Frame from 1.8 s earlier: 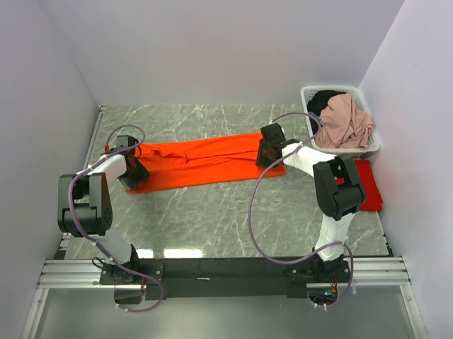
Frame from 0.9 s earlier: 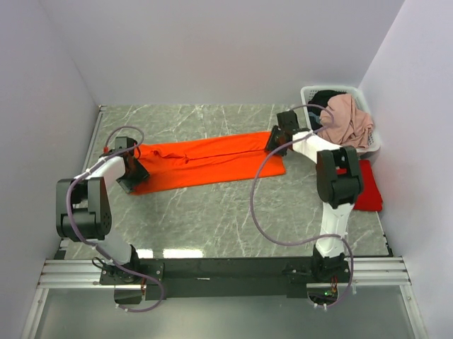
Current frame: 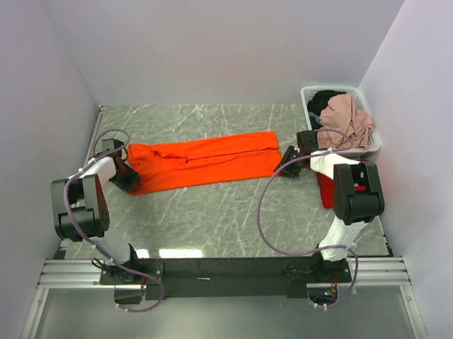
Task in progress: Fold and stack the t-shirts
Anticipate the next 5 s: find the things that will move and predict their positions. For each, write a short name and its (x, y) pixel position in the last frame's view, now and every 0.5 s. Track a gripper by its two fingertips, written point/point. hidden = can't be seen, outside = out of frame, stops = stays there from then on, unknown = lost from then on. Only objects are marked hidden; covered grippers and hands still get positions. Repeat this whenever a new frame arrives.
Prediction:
orange t-shirt: (204, 163) (189, 175) (189, 175) (189, 175) (189, 175) (189, 175) (189, 175) (194, 169) (208, 180) (212, 184) (212, 184)
robot's left gripper: (134, 190)/(139, 185) (118, 211)/(127, 198) (131, 177)/(142, 158) (139, 174)/(149, 159) (144, 164)/(153, 149) (140, 154)/(151, 140) (134, 196)/(148, 182) (135, 191)/(151, 179) (157, 153)/(177, 150) (152, 130)/(171, 125) (165, 146)/(171, 143)
robot's right gripper: (275, 171)/(280, 174) (279, 193)/(284, 196) (264, 187)/(274, 191) (263, 186)/(274, 189) (263, 187)/(273, 190) (259, 183)/(268, 185) (239, 166)/(246, 165) (237, 177)/(244, 175) (226, 235)/(231, 230) (227, 227)/(233, 221) (232, 216)/(235, 214)

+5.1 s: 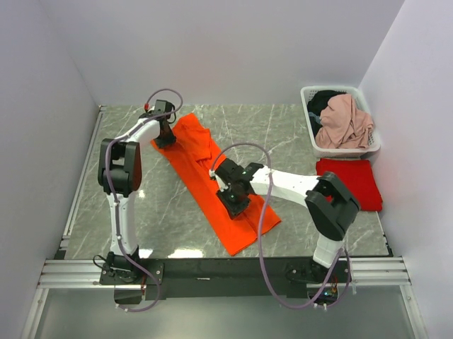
orange t-shirt: (212, 184) (210, 182) (205, 179) (205, 179) (205, 179) (205, 179) (205, 179) (205, 181) (202, 173) (198, 164) (197, 160)
robot's left gripper: (165, 148)/(170, 145) (163, 139)/(172, 137) (165, 129)/(183, 125) (161, 112)/(181, 104) (165, 217)/(186, 208) (170, 236)/(190, 227) (178, 246)/(194, 241) (191, 249)/(191, 249) (194, 240)/(194, 240) (179, 183)/(179, 183) (175, 170)/(175, 170)
robot's right gripper: (231, 218)/(234, 216) (217, 226)/(220, 224) (205, 228)/(211, 222) (236, 219)/(247, 216) (240, 228)/(250, 226) (242, 231)/(248, 230) (245, 233)/(245, 233) (245, 233)/(245, 233) (247, 222)/(247, 222) (223, 165)/(223, 165) (223, 156)/(223, 156)

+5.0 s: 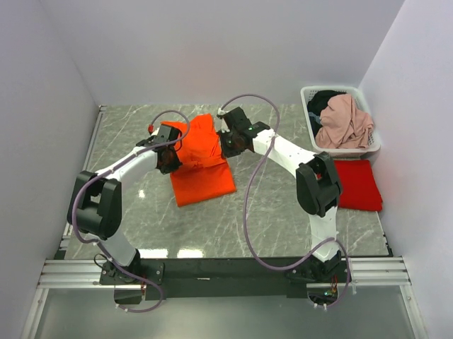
robot's left gripper: (175, 170)/(175, 170) (172, 173)/(177, 170) (172, 166)/(188, 157) (190, 194)/(193, 192) (192, 194)/(196, 193) (183, 204)/(192, 200) (172, 175)/(175, 173) (159, 162)/(162, 160) (151, 159)/(162, 148) (165, 199)/(177, 190) (184, 204)/(186, 202)
robot's right gripper: (223, 157)/(223, 157) (220, 161)/(223, 161) (217, 158)/(220, 157) (203, 173)/(203, 173) (197, 163)/(197, 163) (198, 143)/(202, 143) (211, 179)/(214, 180) (215, 192)/(218, 193) (210, 168)/(213, 169) (212, 157)/(214, 159) (221, 178)/(224, 179)

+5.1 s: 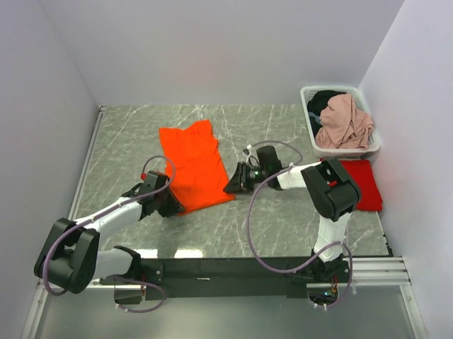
orange t-shirt: (195, 168) (195, 168) (195, 168) (195, 168) (195, 168) (195, 168) (195, 168) (203, 179) (215, 189) (219, 190) (217, 185)
robot's left gripper: (182, 210)/(185, 208) (173, 215)/(179, 210) (164, 217)/(178, 209) (169, 219)/(181, 213) (180, 214)/(180, 214) (180, 214)/(180, 214) (180, 214)/(180, 214) (182, 220)/(182, 220) (196, 245)/(196, 245) (189, 198)/(189, 198) (183, 180)/(183, 180)
robot's right gripper: (224, 190)/(226, 191) (234, 197)/(236, 198) (232, 197)/(245, 197) (230, 203)/(243, 201) (224, 197)/(237, 195) (227, 199)/(237, 197) (229, 200)/(235, 199) (234, 206)/(234, 206) (260, 230)/(260, 230) (253, 185)/(253, 185) (242, 162)/(242, 162)

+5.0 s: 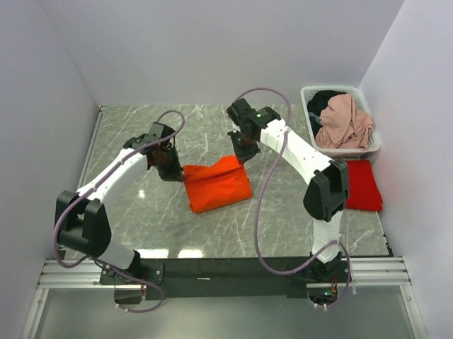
orange t-shirt: (217, 185) (216, 182) (216, 180) (216, 179) stops
robot's left gripper: (183, 180)/(183, 180) (184, 174)/(184, 174) (167, 172)/(185, 163) (188, 168)/(199, 163) (191, 158)/(197, 153) (181, 148)/(194, 139) (200, 204)/(202, 203) (193, 203)/(196, 200) (195, 175)/(198, 172) (189, 180)/(193, 177) (193, 183)/(195, 181)
robot's right gripper: (242, 162)/(242, 162) (237, 155)/(237, 155) (236, 151)/(245, 150) (219, 154)/(225, 155) (223, 150)/(226, 153) (230, 144)/(233, 147) (235, 182)/(236, 184) (241, 183)/(242, 185) (203, 183)/(205, 185) (206, 187)/(207, 189) (232, 173)/(234, 175)

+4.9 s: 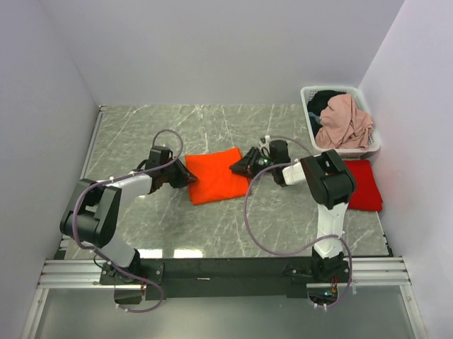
orange t-shirt: (217, 177) (217, 177) (217, 177) (217, 177) (217, 177) (217, 177) (217, 177) (218, 180) (220, 180) (233, 183) (261, 187)
robot's left gripper: (195, 180)/(197, 179) (174, 180)/(185, 172) (149, 168)/(170, 159) (203, 175)/(221, 180) (244, 190)/(252, 198) (246, 190)/(252, 196) (245, 192)/(245, 192) (245, 192)/(245, 192) (245, 194)/(245, 194) (231, 177)/(250, 186) (156, 140)/(178, 133)
robot's right gripper: (229, 167)/(231, 170) (240, 170)/(244, 174) (252, 182)/(262, 185) (259, 180)/(273, 185) (278, 182)/(294, 192) (279, 191)/(293, 201) (269, 185)/(280, 195) (243, 178)/(251, 189) (238, 181)/(241, 185) (251, 184)/(251, 184) (285, 185)/(285, 185)

